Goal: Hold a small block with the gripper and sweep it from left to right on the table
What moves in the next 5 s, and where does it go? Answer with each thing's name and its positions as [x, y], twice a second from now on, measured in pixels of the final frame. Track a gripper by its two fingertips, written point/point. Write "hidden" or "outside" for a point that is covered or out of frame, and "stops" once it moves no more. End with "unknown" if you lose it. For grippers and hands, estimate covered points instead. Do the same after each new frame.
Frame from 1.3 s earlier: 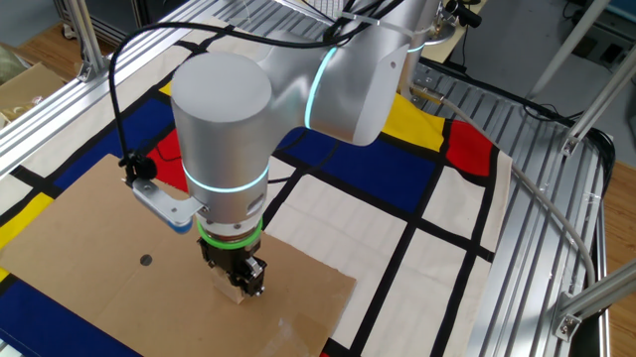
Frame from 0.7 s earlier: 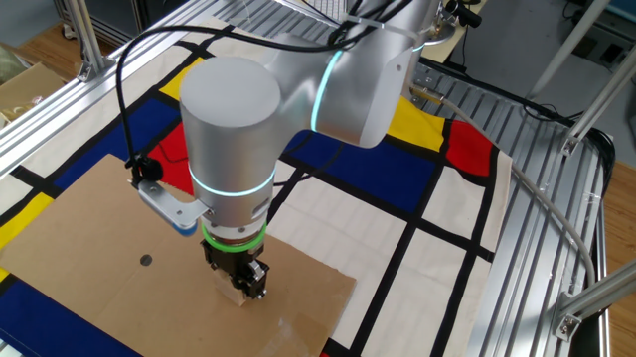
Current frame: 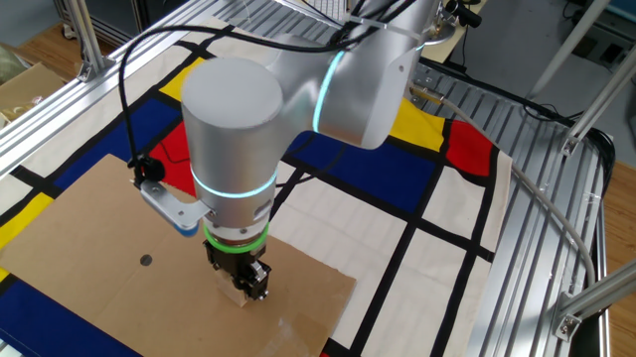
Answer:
gripper: [249, 295]/[226, 275] [249, 295]/[227, 275] [251, 289]/[229, 270] [251, 291]/[228, 271] [251, 291]/[229, 271] [252, 291]/[230, 271] [253, 291]/[230, 270] [256, 294]/[226, 266] [256, 291]/[226, 262] [257, 282]/[227, 254] [254, 266]/[224, 237]

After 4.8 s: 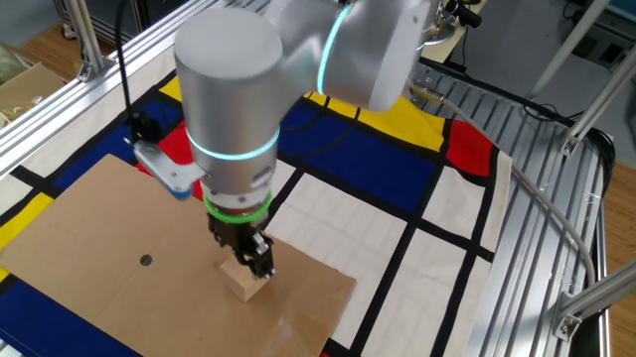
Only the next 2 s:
gripper: [256, 274]/[225, 244] [252, 262]/[222, 234] [236, 260]/[213, 241] [216, 245]/[214, 243] [212, 240]/[212, 240]

